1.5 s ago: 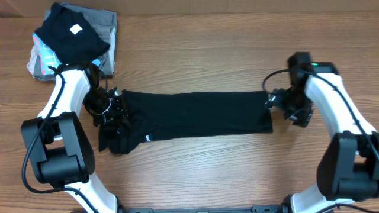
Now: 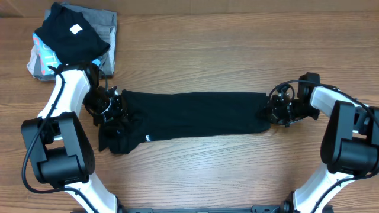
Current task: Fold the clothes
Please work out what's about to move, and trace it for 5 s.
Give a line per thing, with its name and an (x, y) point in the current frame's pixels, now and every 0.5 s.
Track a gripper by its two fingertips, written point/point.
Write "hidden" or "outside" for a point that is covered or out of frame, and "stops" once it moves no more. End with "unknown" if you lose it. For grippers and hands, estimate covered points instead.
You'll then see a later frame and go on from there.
black garment with white logo: (184, 117) (187, 117) (190, 118) (193, 118) (191, 118) (191, 118) (192, 118) (191, 119) (191, 120) (191, 120) (196, 120)
robot's right gripper: (256, 116)/(256, 116) (282, 113)/(282, 114) (275, 111)/(275, 111) (262, 110)/(263, 111) (246, 112)/(256, 115) (260, 103)/(269, 106) (252, 129)/(254, 130) (252, 120)/(265, 126) (270, 112)/(286, 123) (259, 116)/(269, 126) (259, 124)/(260, 124)

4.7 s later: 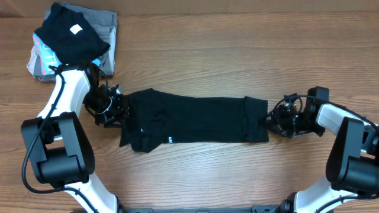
black garment with white logo: (191, 120) (200, 120) (208, 121) (200, 120) stops
robot's right gripper: (258, 120)/(261, 124) (267, 125)/(267, 126) (274, 123)/(275, 123) (251, 125)/(252, 125) (231, 123)/(242, 128) (261, 107)/(264, 109) (246, 139)/(246, 139) (243, 119)/(244, 119) (237, 109)/(239, 110) (249, 109)/(249, 109) (259, 118)/(262, 120)

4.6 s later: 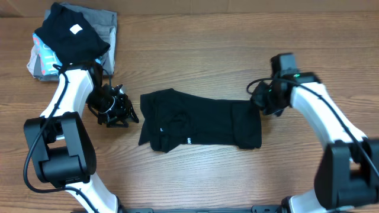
black garment with white logo: (197, 121) (197, 121) (196, 120) (195, 120) (195, 120) (195, 120) (193, 119) (182, 117) (171, 115) (172, 114) (184, 116)
robot's left gripper: (129, 126)/(138, 121) (129, 125)/(139, 121) (129, 126)/(139, 121) (129, 125)/(140, 119) (126, 118)/(142, 111) (135, 121)/(149, 114) (148, 121)/(160, 113) (165, 120)/(166, 119) (140, 115)/(141, 114) (139, 110)/(139, 110) (155, 110)/(155, 110)
robot's right gripper: (255, 106)/(255, 106) (256, 122)/(259, 124) (240, 138)/(242, 139) (238, 130)/(240, 132) (235, 107)/(252, 122) (235, 107)/(253, 121) stops

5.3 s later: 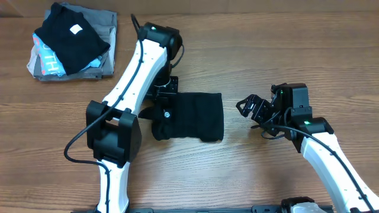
black garment with white logo: (187, 116) (191, 117) (194, 117) (196, 117) (197, 117) (195, 114) (195, 114) (198, 115) stops
robot's left gripper: (160, 105)/(161, 105) (177, 110)/(180, 111) (184, 109)/(187, 109) (207, 103)/(210, 103) (216, 112)/(227, 115) (178, 82)/(179, 82) (170, 107)/(170, 107) (174, 118)/(174, 118) (174, 111)/(174, 111) (183, 96)/(183, 96) (183, 90)/(183, 90)
robot's right gripper: (237, 107)/(256, 120) (237, 108)/(256, 121) (237, 108)/(256, 121) (237, 108)/(256, 121) (237, 108)/(256, 121) (234, 104)/(247, 111) (201, 104)/(202, 104) (215, 114)/(215, 114) (210, 91)/(210, 91) (204, 96)/(206, 97) (205, 97)/(208, 99)

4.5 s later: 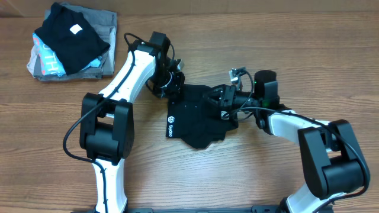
black garment with white logo: (200, 115) (201, 115) (201, 115) (200, 115) (200, 115) (200, 115) (200, 115) (200, 115) (210, 117) (209, 116) (164, 66)
robot's left gripper: (183, 96)/(183, 96) (183, 90)/(183, 90) (177, 95)/(177, 95) (180, 111)/(180, 111) (180, 137)/(180, 137) (169, 128)/(169, 128) (149, 107)/(172, 103) (163, 111)/(180, 104) (190, 109)/(195, 106) (190, 102)/(191, 101) (146, 55)/(147, 55)
robot's right gripper: (204, 96)/(206, 97) (205, 97)/(208, 99) (213, 89)/(217, 90) (211, 110)/(217, 111) (203, 122)/(208, 124) (208, 107)/(217, 109) (216, 103)/(233, 111) (216, 103)/(233, 110) stops

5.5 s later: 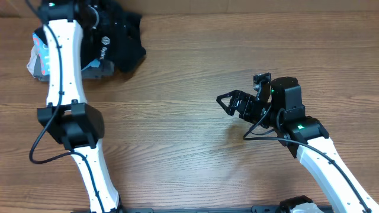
black garment with white logo: (115, 37) (100, 38) (85, 38) (78, 39) stops
robot's left gripper: (106, 22)/(107, 21) (70, 20)/(71, 20) (43, 23)/(45, 22) (31, 39)/(50, 32) (12, 38)/(41, 23) (40, 14)/outside (106, 41)/(133, 34) (106, 65)/(140, 79) (99, 63)/(136, 74) stops
robot's right gripper: (218, 101)/(236, 108) (218, 101)/(236, 107) (218, 101)/(236, 107) (218, 101)/(236, 107) (217, 102)/(235, 109) (223, 116)/(239, 122) (246, 158)/(261, 165) (253, 147)/(267, 154) (285, 116)/(302, 127) (283, 134)/(308, 148) (293, 135)/(317, 153)

